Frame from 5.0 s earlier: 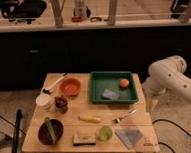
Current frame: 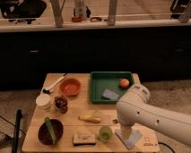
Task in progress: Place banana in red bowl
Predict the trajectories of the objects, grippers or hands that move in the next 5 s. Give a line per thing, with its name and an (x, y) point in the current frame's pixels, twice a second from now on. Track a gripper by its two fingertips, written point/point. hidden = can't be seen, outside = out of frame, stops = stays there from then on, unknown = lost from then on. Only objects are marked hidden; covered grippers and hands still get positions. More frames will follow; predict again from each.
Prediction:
robot's right gripper: (125, 138)/(120, 112) (123, 139)/(117, 113) (120, 140)/(115, 114) (117, 140)/(112, 114) (114, 141)/(110, 115) (111, 142)/(107, 116) (106, 142)/(103, 117) (102, 131)/(101, 123) (101, 128)/(100, 121) (100, 131)/(96, 111) (97, 131)/(92, 108)

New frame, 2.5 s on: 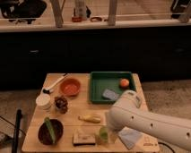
yellow banana: (90, 119) (90, 119) (90, 119) (90, 119) (90, 119) (90, 119) (90, 119) (89, 118) (89, 116) (88, 114) (88, 113)
robot's right gripper: (111, 142)/(107, 116) (106, 142)/(103, 117) (102, 131)/(101, 123) (101, 128)/(100, 121) (100, 131)/(96, 111) (97, 131)/(92, 108) (93, 128)/(88, 106) (91, 127)/(86, 106) (92, 127)/(87, 107) (90, 124)/(88, 113) (90, 120)/(89, 119)

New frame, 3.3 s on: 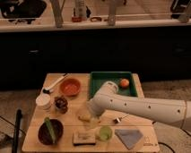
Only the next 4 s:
yellow banana: (90, 119) (89, 117) (89, 115) (88, 113) (88, 112) (87, 110) (87, 108) (86, 106) (86, 104)
robot's right gripper: (91, 127)/(86, 106) (91, 128)/(86, 107) (91, 126)/(88, 110) (90, 121)/(89, 117) (90, 120)/(90, 119) (89, 117)/(89, 115) (87, 113)/(87, 112) (86, 109)/(85, 108) (85, 105)/(84, 104)

